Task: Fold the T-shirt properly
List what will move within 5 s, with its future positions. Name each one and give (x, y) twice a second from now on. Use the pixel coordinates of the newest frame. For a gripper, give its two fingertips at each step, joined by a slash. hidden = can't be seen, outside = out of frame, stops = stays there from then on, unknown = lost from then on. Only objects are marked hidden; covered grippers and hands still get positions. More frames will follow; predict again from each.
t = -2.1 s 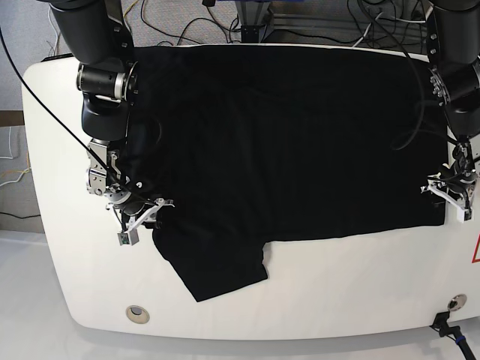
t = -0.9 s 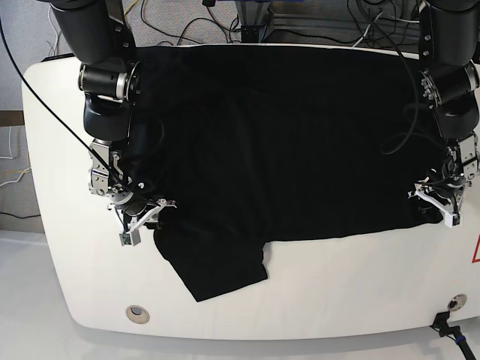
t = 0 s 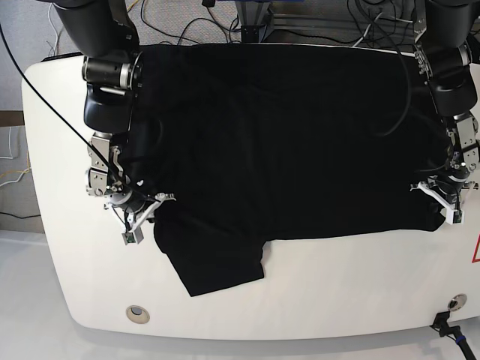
black printed T-shirt: (276, 151) (276, 145) (276, 136) (277, 121) (276, 99) (275, 94) (275, 89) (275, 89) (275, 101) (277, 136) (276, 139)
robot's left gripper: (434, 216)/(433, 216) (447, 214)/(446, 214) (444, 216)/(443, 215) (468, 198)/(466, 197) (459, 144)/(458, 143) (453, 113)/(447, 109) (472, 161)/(438, 139) (423, 130)/(409, 122) (401, 118)/(401, 118) (402, 143)/(402, 142) (411, 155)/(411, 155)
robot's right gripper: (158, 225)/(156, 225) (149, 225)/(147, 225) (132, 221)/(130, 222) (123, 181)/(121, 182) (132, 132)/(130, 133) (137, 104)/(124, 113) (138, 131)/(111, 147) (171, 115)/(170, 116) (168, 110)/(168, 110) (171, 158)/(171, 158) (177, 215)/(166, 221)

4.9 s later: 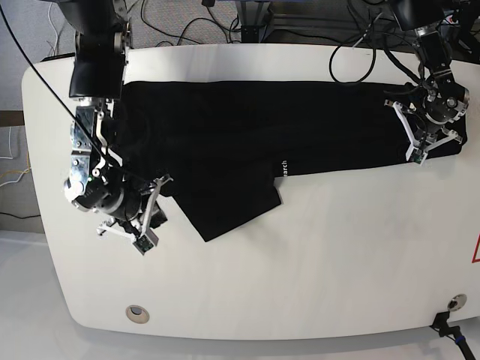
black printed T-shirt: (276, 139) (276, 139) (276, 138) (275, 137) (279, 131) (279, 128) (279, 124) (282, 119) (283, 116) (279, 111) (279, 110)
robot's left gripper: (408, 145)/(408, 145) (413, 160)/(412, 160) (413, 160)/(413, 160) (413, 160)/(412, 160) (412, 160)/(412, 160) (411, 159)/(411, 159) (411, 159)/(411, 159) (410, 156)/(410, 156) stops
robot's right gripper: (162, 220)/(160, 221) (198, 214)/(171, 223) (232, 212)/(206, 219) (213, 220)/(212, 220) (204, 154)/(203, 155) (216, 99)/(215, 100) (198, 146)/(178, 160) (224, 139)/(205, 148) (264, 112)/(250, 126) (259, 65)/(250, 79) (223, 125)/(212, 137)

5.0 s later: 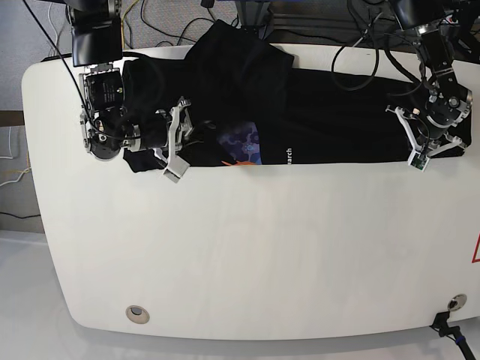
black printed T-shirt: (279, 110) (278, 116) (275, 139) (274, 145) (274, 145) (274, 145) (275, 146) (271, 146) (263, 146) (250, 147) (249, 148)
robot's left gripper: (410, 153)/(410, 153) (405, 122)/(405, 122) (399, 146)/(399, 146) outside/(461, 146) (475, 136)/(451, 139) (466, 137)/(442, 139) (454, 141)/(432, 143) (438, 142)/(435, 142) (389, 168)/(386, 167) (325, 170)/(322, 168) (319, 175)/(306, 167)
robot's right gripper: (223, 125)/(212, 137) (197, 98)/(197, 98) (188, 134)/(188, 134) (187, 137)/(187, 137) (187, 137)/(187, 137) (187, 138)/(187, 138) (191, 138)/(191, 138) (191, 138)/(191, 138) (200, 138)/(200, 138) stops

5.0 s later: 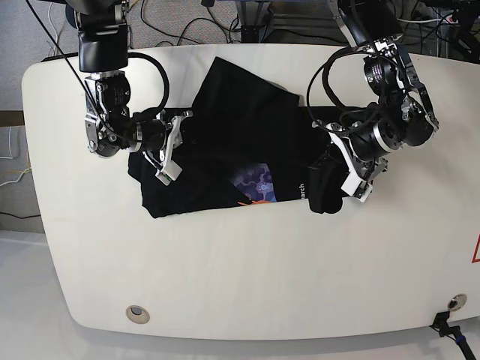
black printed T-shirt: (248, 148) (252, 148) (255, 147) (254, 151) (253, 154) (253, 154) (253, 154) (248, 152) (223, 147) (216, 142) (232, 139)
robot's left gripper: (318, 174)/(309, 169) (285, 203)/(260, 181) (363, 195)/(336, 172) (347, 170)/(324, 149) (347, 171)/(324, 150) (347, 170)/(324, 150) (346, 170)/(323, 150) (340, 170)/(317, 149) (284, 162)/(263, 138) (290, 162)/(269, 139) (291, 162)/(270, 139)
robot's right gripper: (202, 138)/(202, 138) (208, 137)/(208, 137) (208, 138)/(208, 138) (207, 147)/(207, 147) (195, 190)/(186, 194) (153, 207)/(128, 205) (166, 190)/(142, 185) (181, 178)/(177, 177) (179, 197)/(178, 197) (170, 176)/(169, 177) (215, 159)/(214, 160)

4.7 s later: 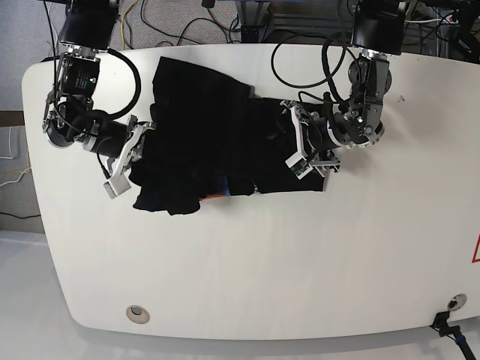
black printed T-shirt: (219, 138) (240, 140) (261, 142) (273, 143) (276, 140) (276, 134) (281, 132) (285, 131) (287, 130) (289, 131) (292, 131)
robot's left gripper: (291, 162)/(270, 139) (304, 167)/(281, 147) (307, 165)/(283, 144) (368, 167)/(341, 153) (342, 157)/(322, 146) (341, 157)/(322, 146) (362, 172)/(343, 158) (371, 190)/(350, 174) (327, 149)/(308, 132) (325, 139)/(306, 124) (331, 144)/(313, 129)
robot's right gripper: (177, 167)/(176, 168) (245, 161)/(244, 162) (268, 165)/(267, 166) (266, 165)/(264, 166) (281, 162)/(279, 163) (309, 154)/(299, 155) (339, 140)/(321, 150) (315, 173)/(296, 182) (270, 220)/(253, 217) (263, 201)/(260, 199) (277, 226)/(275, 224)

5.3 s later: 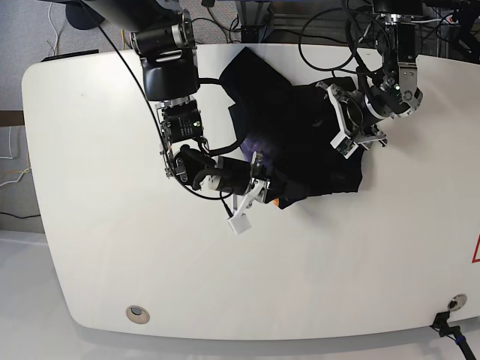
black printed T-shirt: (293, 131) (287, 135) (271, 144) (279, 131) (282, 141) (286, 150) (289, 159) (289, 152) stops
robot's left gripper: (331, 144)/(313, 129) (332, 155)/(315, 139) (338, 203)/(321, 188) (323, 203)/(306, 183) (291, 129)/(275, 109) (311, 153)/(296, 134) (326, 180)/(310, 162) (320, 165)/(305, 146) (345, 183)/(327, 164) (387, 127)/(365, 114) (378, 52)/(355, 43)
robot's right gripper: (304, 202)/(300, 201) (275, 176)/(270, 176) (228, 158)/(227, 158) (241, 194)/(240, 195) (266, 209)/(265, 209) (249, 181)/(249, 181) (251, 168)/(250, 168) (245, 181)/(244, 181) (240, 190)/(239, 191) (188, 129)/(187, 130) (163, 50)/(162, 51)

